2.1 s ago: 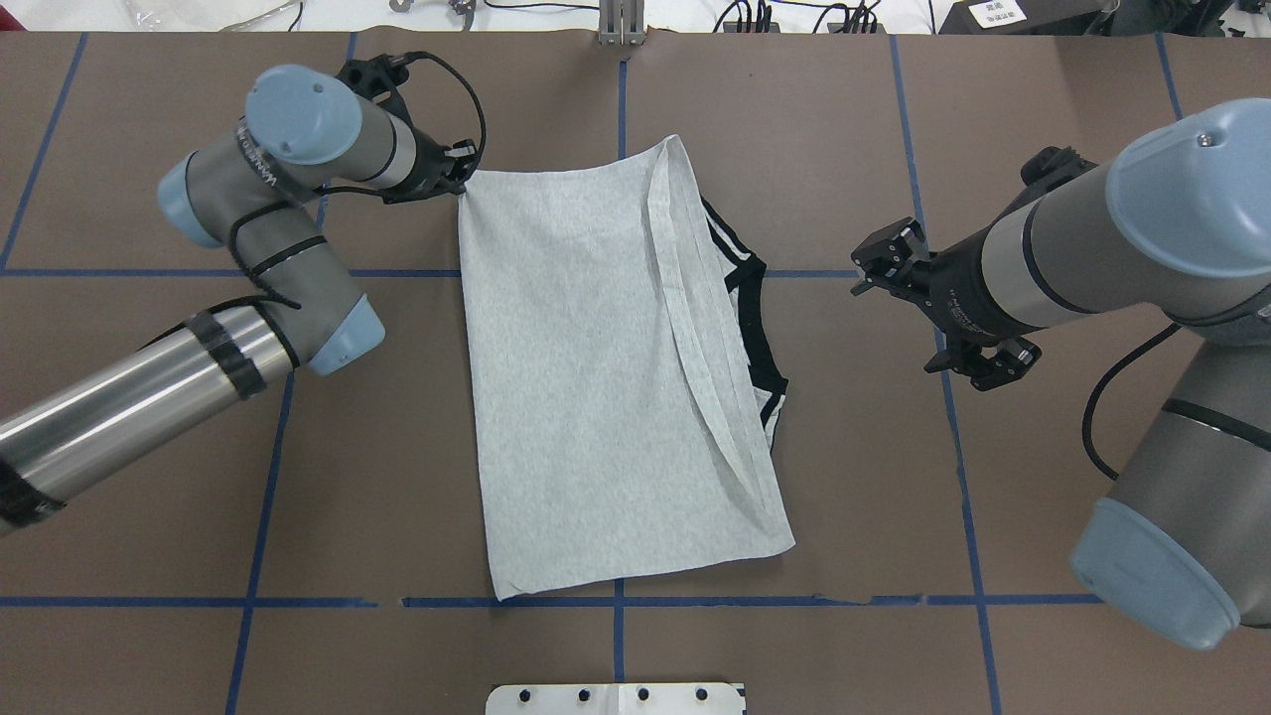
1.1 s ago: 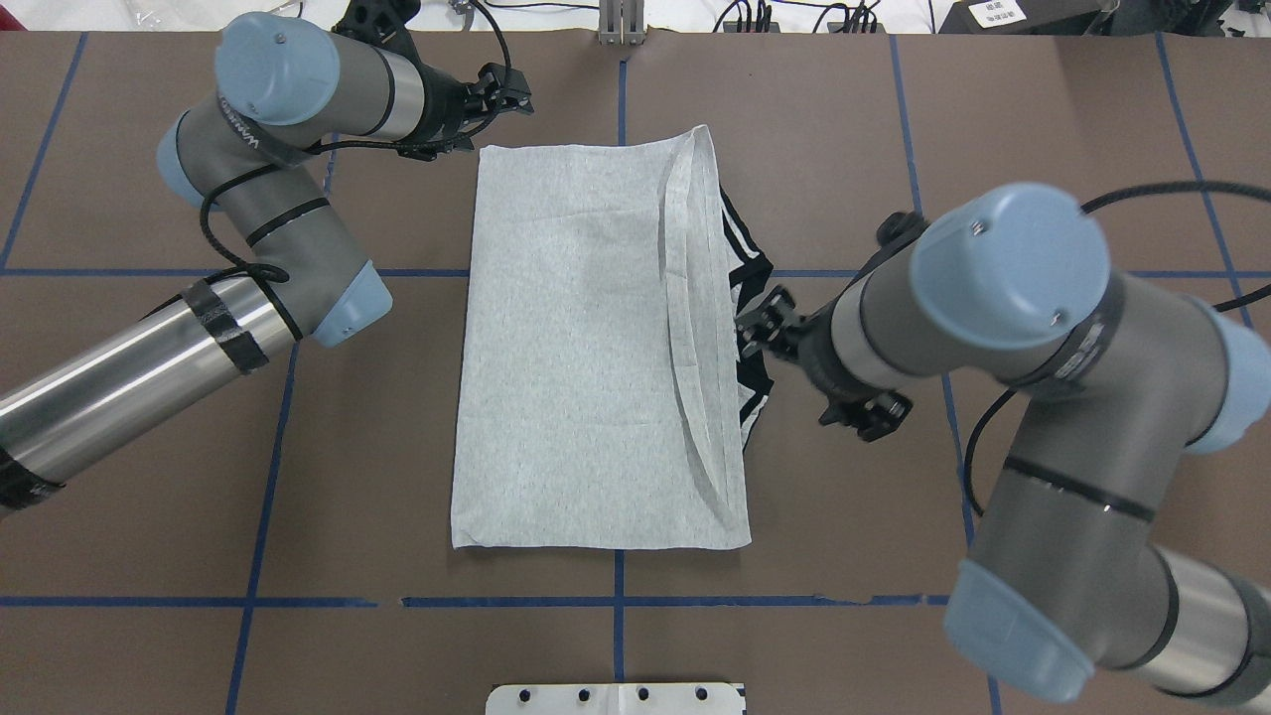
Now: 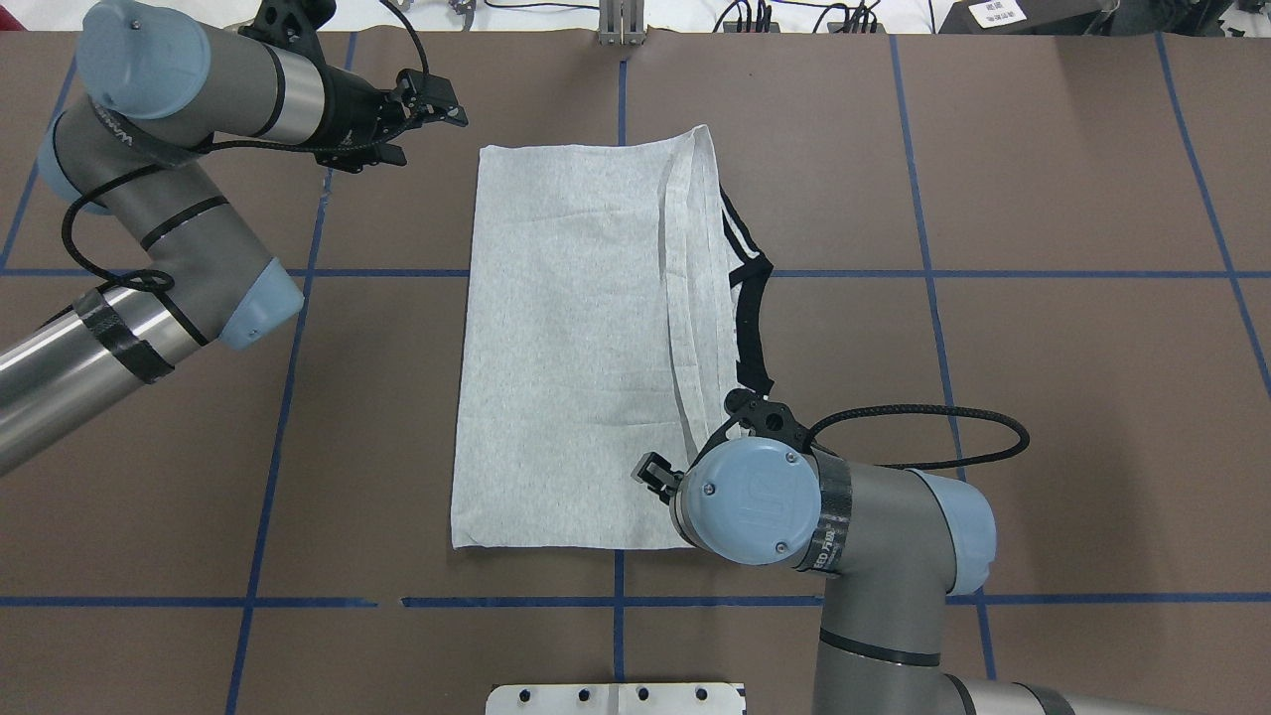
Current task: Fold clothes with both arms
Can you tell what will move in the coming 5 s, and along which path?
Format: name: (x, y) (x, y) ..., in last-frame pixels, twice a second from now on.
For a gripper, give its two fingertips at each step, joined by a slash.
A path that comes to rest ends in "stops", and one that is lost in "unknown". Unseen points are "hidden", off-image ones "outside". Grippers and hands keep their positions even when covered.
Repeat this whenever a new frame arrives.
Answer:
robot's left gripper: (410, 155)/(464, 121) (397, 158)/(454, 124) (396, 158)/(452, 123) (385, 163)/(441, 129) (370, 172)/(426, 138) (369, 182)/(424, 145) (446, 308)/(505, 265) (455, 469)/(521, 427) (459, 553)/(519, 516) (481, 552)/(504, 538) (496, 546)/(498, 545)
robot's right gripper: (663, 488)/(731, 534) (664, 491)/(728, 537) (676, 497)/(740, 543) (680, 501)/(733, 542) (697, 511)/(713, 526) (698, 487)/(708, 496) (706, 486)/(713, 493) (709, 487)/(716, 494) stops

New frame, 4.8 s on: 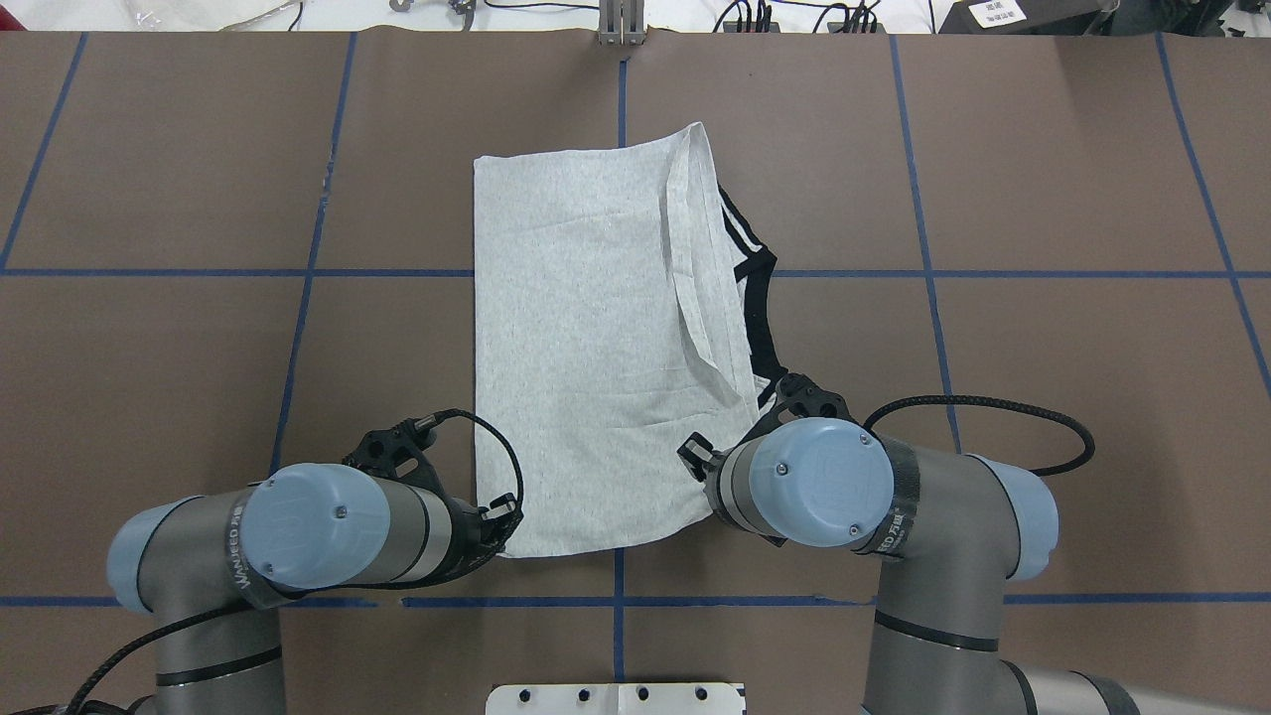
grey shirt with black stripes: (610, 344) (623, 410) (622, 392) (620, 367) (620, 354) (620, 341) stops
robot's left gripper: (496, 543)/(498, 542) (496, 576)/(499, 575) (493, 511)/(496, 509) (487, 342)/(489, 341) (485, 295)/(487, 294) (447, 228)/(463, 221) (363, 161)/(414, 146) (215, 115)/(268, 124) (3, 62)/(57, 82) outside outside
robot's right gripper: (713, 488)/(721, 495) (734, 550)/(742, 558) (739, 499)/(746, 509) (717, 359)/(724, 367) (706, 312)/(713, 319) (701, 227)/(733, 252) (809, 146)/(875, 177) (962, 141)/(1035, 156) (1160, 133)/(1238, 136) outside outside

